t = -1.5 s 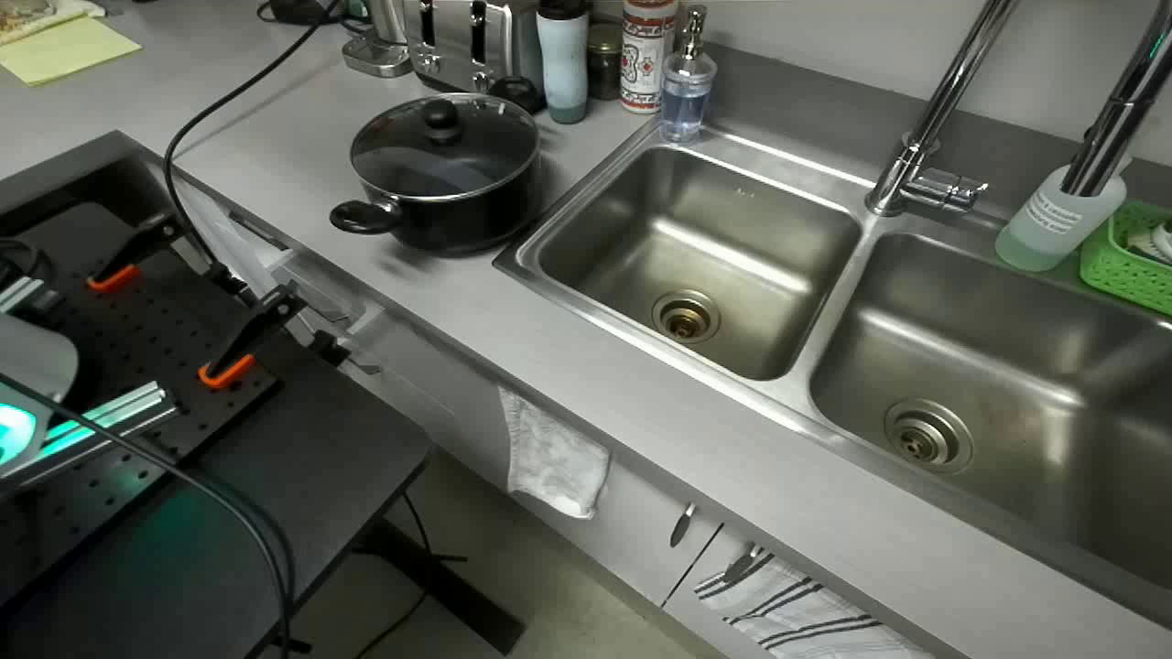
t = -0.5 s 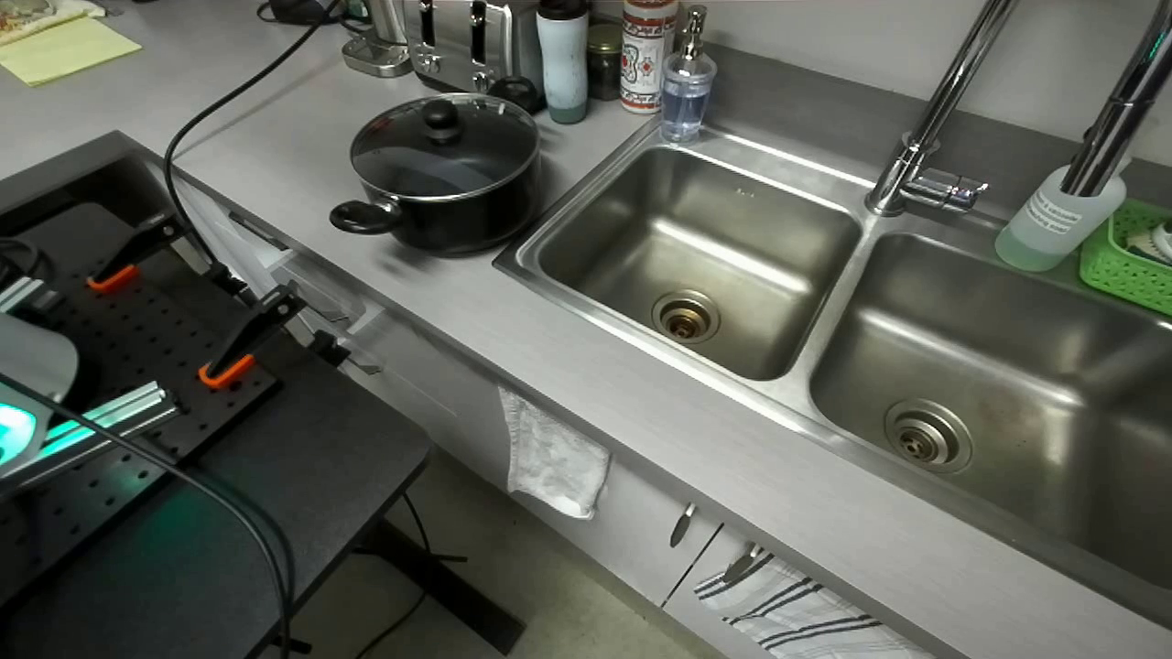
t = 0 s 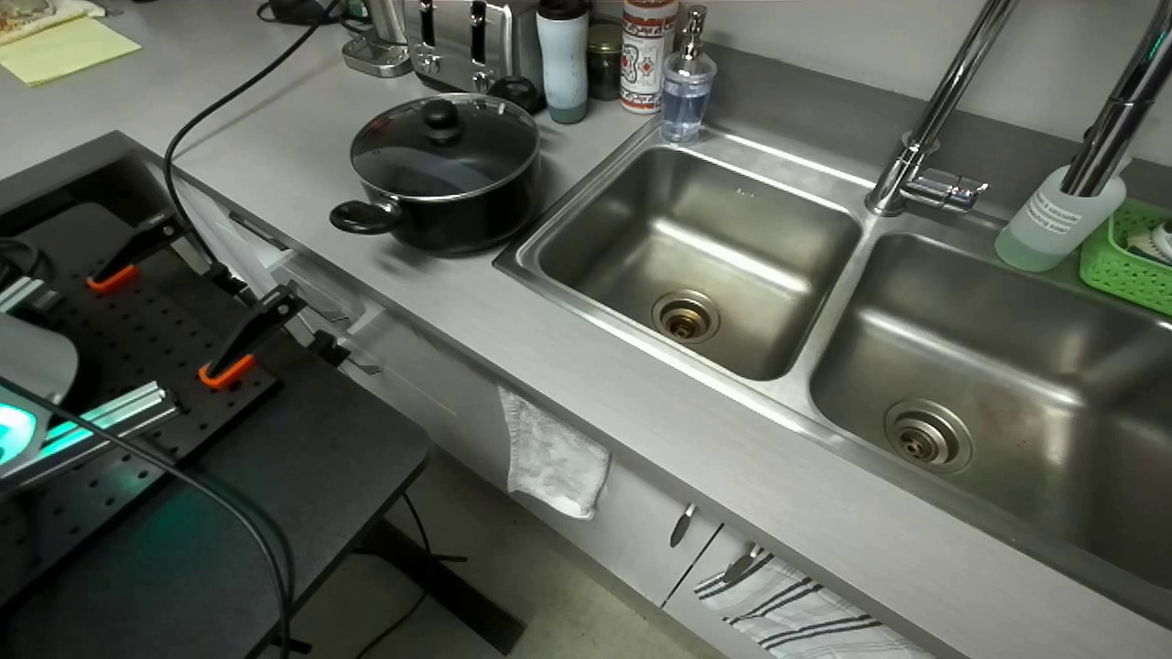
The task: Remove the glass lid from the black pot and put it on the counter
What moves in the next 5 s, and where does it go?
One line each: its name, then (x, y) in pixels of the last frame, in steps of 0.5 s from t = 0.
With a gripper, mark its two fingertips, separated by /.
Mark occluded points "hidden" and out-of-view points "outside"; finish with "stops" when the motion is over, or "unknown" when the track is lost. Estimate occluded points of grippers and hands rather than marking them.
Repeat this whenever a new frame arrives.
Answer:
gripper: outside outside (345, 4)/outside (413, 36)/(356, 32) (454, 70)/(391, 71) (470, 122)/(404, 120) (484, 134)/(417, 133) (464, 104)/(399, 107) (459, 90)/(396, 92) (459, 97)/(398, 98) (473, 115)/(411, 113)

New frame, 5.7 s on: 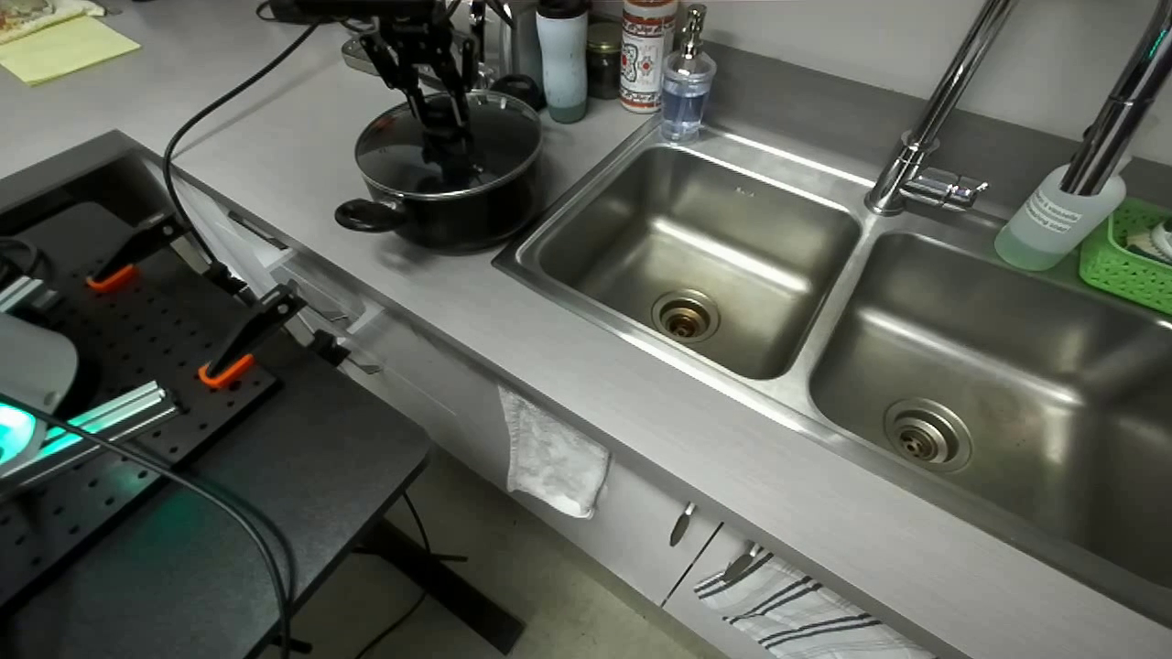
glass lid with black knob: (449, 143) (441, 133) (413, 103) (374, 85) (326, 91) (279, 98) (282, 120) (324, 152) (342, 163) stops
gripper: (461, 122)/(428, 121) (456, 117)/(423, 116) (427, 74)/(392, 72) (386, 52)/(349, 52) (319, 45)/(284, 52) (262, 53)/(228, 64) (286, 96)/(254, 105) (338, 133)/(308, 139) (353, 143)/(324, 149) (359, 139)/(315, 151) (341, 134)/(285, 148)

